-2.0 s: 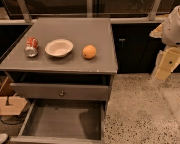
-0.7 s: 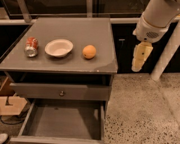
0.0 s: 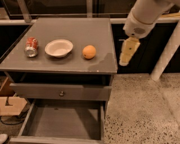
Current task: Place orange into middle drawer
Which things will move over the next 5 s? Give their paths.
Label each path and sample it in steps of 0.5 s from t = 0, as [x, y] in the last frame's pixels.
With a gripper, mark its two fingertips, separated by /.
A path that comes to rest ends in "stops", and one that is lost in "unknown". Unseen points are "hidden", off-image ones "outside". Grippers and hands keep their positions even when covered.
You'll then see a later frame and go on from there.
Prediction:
robot gripper: [123, 64]/[124, 28] [116, 62]/[117, 27] [105, 60]/[108, 27] [96, 58]/[98, 28] [94, 59]/[97, 30] [90, 61]/[93, 33] [86, 63]/[90, 36] [86, 63]/[89, 39] [86, 61]/[89, 44] [87, 58]/[89, 47] [88, 56]/[91, 45]

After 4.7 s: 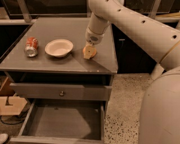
orange: [90, 51] [92, 48] [94, 47] [94, 50] [93, 61] [92, 68] [88, 79] [85, 90] [82, 97] [79, 104] [77, 110]
robot gripper: [87, 58]/[89, 48] [89, 55]/[91, 44] [90, 55]/[92, 44] [90, 58]/[92, 46] [89, 69]/[91, 57] [87, 78]/[90, 65] [84, 88]/[86, 76] [80, 99]/[83, 87] [76, 106]/[80, 95] [73, 113]/[77, 102] [71, 118]/[75, 108]

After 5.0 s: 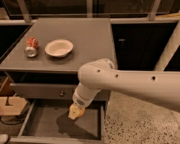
orange: [77, 110] [77, 111] [76, 111] [75, 113] [73, 118] [72, 119] [71, 119] [71, 119] [70, 120] [69, 122] [68, 123]
robot gripper: [71, 118]/[75, 108] [69, 118]/[74, 108] [69, 117]/[73, 108] [68, 118]/[72, 110] [65, 124]/[69, 115] [65, 124]/[69, 116] [64, 124]/[68, 116] [63, 123]/[67, 116] [63, 123]/[67, 116] [62, 124]/[66, 117] [61, 125]/[66, 119]

